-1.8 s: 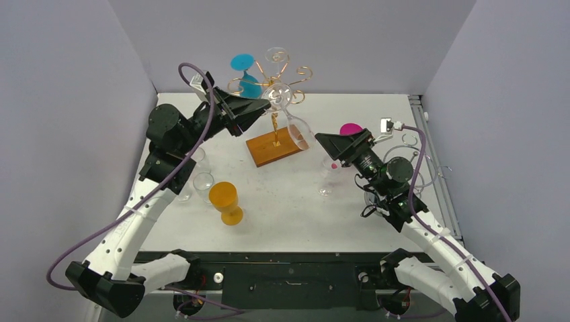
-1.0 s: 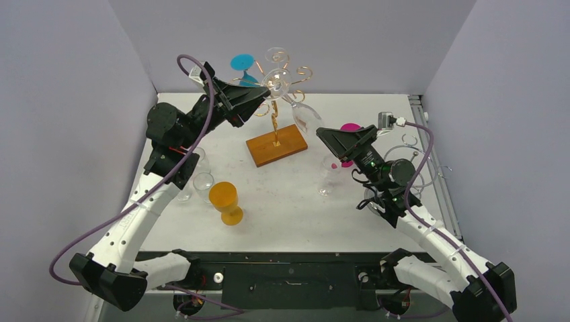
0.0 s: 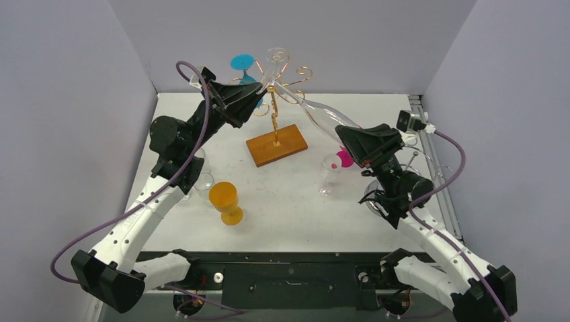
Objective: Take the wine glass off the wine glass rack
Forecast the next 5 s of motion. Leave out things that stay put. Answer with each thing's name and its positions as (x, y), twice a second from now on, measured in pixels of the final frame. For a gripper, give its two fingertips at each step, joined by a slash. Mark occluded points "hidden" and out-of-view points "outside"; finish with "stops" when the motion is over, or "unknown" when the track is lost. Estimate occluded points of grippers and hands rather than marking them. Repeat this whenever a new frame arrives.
clear champagne flute: (321, 110) (332, 103) (352, 101) (347, 117) (330, 123) (325, 132) (322, 138) stops
robot's left gripper: (265, 86)/(264, 85) (277, 107)/(266, 86) (231, 114)/(242, 100) (221, 116)/(240, 107) (221, 114)/(241, 106) (220, 114)/(242, 107) (222, 114)/(243, 107) (222, 114)/(243, 107) (225, 115)/(246, 108) (228, 115)/(248, 107) (223, 110)/(243, 100)
robot's right gripper: (339, 126)/(339, 125) (351, 117)/(351, 117) (361, 105)/(362, 105) (343, 113)/(345, 114) (322, 118)/(323, 119) (320, 126)/(321, 126) (318, 132)/(319, 132) (318, 136)/(319, 136) (315, 134)/(321, 135) (314, 130)/(322, 131) (314, 121)/(323, 123)

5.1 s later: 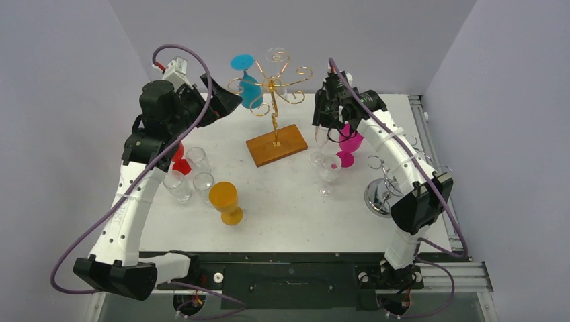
blue wine glass: (248, 84) (248, 84) (248, 84) (248, 84) (241, 82) (243, 77) (248, 76) (251, 77) (251, 80) (247, 83) (229, 84)
robot's left gripper: (221, 108)/(241, 98) (211, 89)/(226, 76) (227, 73)/(232, 66) (233, 67)/(235, 63) (233, 58)/(234, 57) (234, 55)/(234, 55) (234, 50)/(234, 50) (238, 54)/(238, 54) (241, 61)/(241, 61) (233, 59)/(233, 59) (213, 62)/(213, 62)
robot's right gripper: (316, 122)/(325, 124) (324, 121)/(337, 124) (335, 114)/(354, 120) stops

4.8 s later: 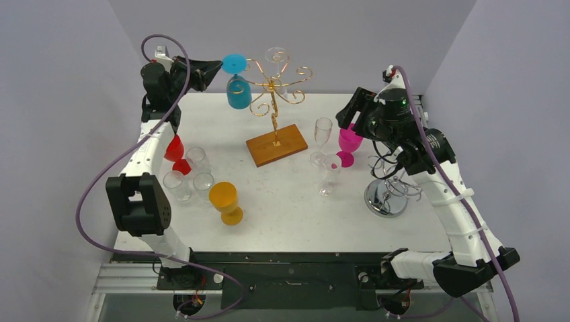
blue wine glass: (237, 84) (212, 84) (208, 81) (259, 86) (287, 74) (306, 68) (316, 76) (326, 92) (336, 108) (329, 136) (310, 158)
robot's left gripper: (221, 62)/(221, 62) (196, 61)/(196, 61) (185, 59)/(185, 59) (230, 61)/(230, 61) (263, 46)/(263, 46) (271, 39)/(271, 39) (271, 39)/(270, 38) (271, 63)/(257, 42) (227, 81)/(232, 65) (212, 93)/(228, 81) (206, 93)/(222, 81)
robot's right gripper: (340, 115)/(357, 121) (333, 108)/(350, 115) (306, 96)/(324, 102) (295, 92)/(307, 96) (316, 87)/(321, 92) (327, 81)/(321, 82) (333, 80)/(332, 80) (348, 84)/(348, 84) (353, 95)/(353, 95) (326, 138)/(326, 138) (302, 159)/(302, 159)

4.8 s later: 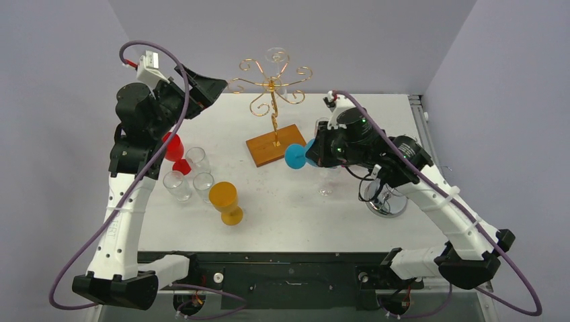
blue wine glass: (311, 152) (307, 168) (305, 182) (304, 184) stops
robot's left gripper: (208, 93)/(225, 81) (204, 93)/(221, 81) (205, 94)/(221, 81) (207, 94)/(222, 81) (207, 93)/(223, 80) (207, 93)/(222, 80) (209, 92)/(225, 79) (218, 78)/(235, 66) (230, 58)/(243, 51) (239, 51)/(250, 48) (211, 75)/(223, 67)
robot's right gripper: (308, 154)/(308, 154) (295, 171)/(295, 171) (294, 185)/(294, 185) (295, 189)/(295, 189) (293, 189)/(297, 187) (292, 182)/(300, 180) (293, 176)/(307, 172) (314, 139)/(331, 139) (318, 85)/(332, 91) (313, 62)/(325, 69) (309, 59)/(321, 66)

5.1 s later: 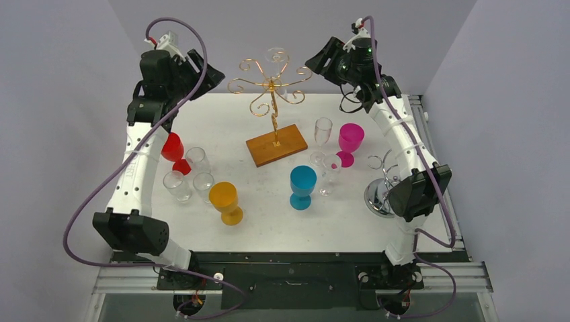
gold wine glass rack with wooden base: (274, 116) (274, 116) (274, 116) (274, 116) (274, 115) (273, 114) (270, 113) (266, 111) (261, 111) (254, 109) (248, 110)
robot's left gripper: (211, 82)/(222, 75) (224, 99)/(231, 93) (229, 94)/(234, 89) (232, 87)/(233, 86) (231, 85)/(232, 85) (230, 82)/(230, 82) (228, 79)/(228, 78) (226, 74)/(226, 74) (220, 70)/(220, 70) (216, 66)/(216, 66) (213, 63)/(213, 62)
robot's right gripper: (307, 62)/(317, 68) (307, 65)/(312, 68) (307, 66)/(311, 69) (308, 69)/(312, 71) (307, 71)/(308, 72) (306, 71)/(306, 71) (304, 74)/(304, 74) (302, 76)/(302, 76) (293, 79)/(293, 79) (285, 82)/(285, 82) (274, 87)/(274, 88)

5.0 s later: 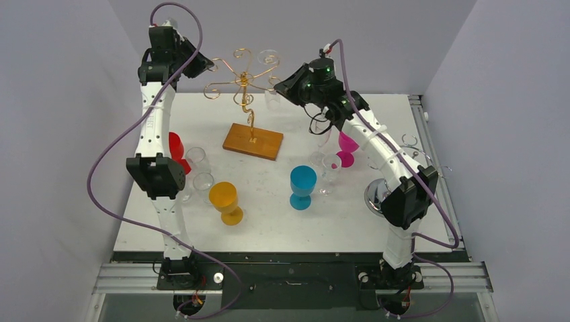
clear champagne flute: (272, 84) (280, 89) hidden (298, 104) (285, 105) (285, 103) (287, 102) (284, 101) (281, 101) stops
robot's left gripper: (213, 63)/(213, 63) (217, 60)/(217, 60) (243, 54)/(243, 54) (236, 55)/(236, 55) (234, 56)/(234, 56) (234, 56)/(234, 56) (233, 56)/(234, 56) (232, 56)/(232, 56) (231, 57)/(231, 57) (229, 57)/(229, 57) (227, 60)/(230, 58)
robot's right gripper: (274, 87)/(274, 87) (259, 99)/(259, 99) (244, 93)/(244, 93) (247, 81)/(247, 81) (287, 57)/(292, 61) (296, 68)/(308, 75) (283, 85)/(296, 91) (284, 84)/(289, 87) (283, 83)/(287, 86) (282, 84)/(285, 86) (279, 83)/(281, 85)

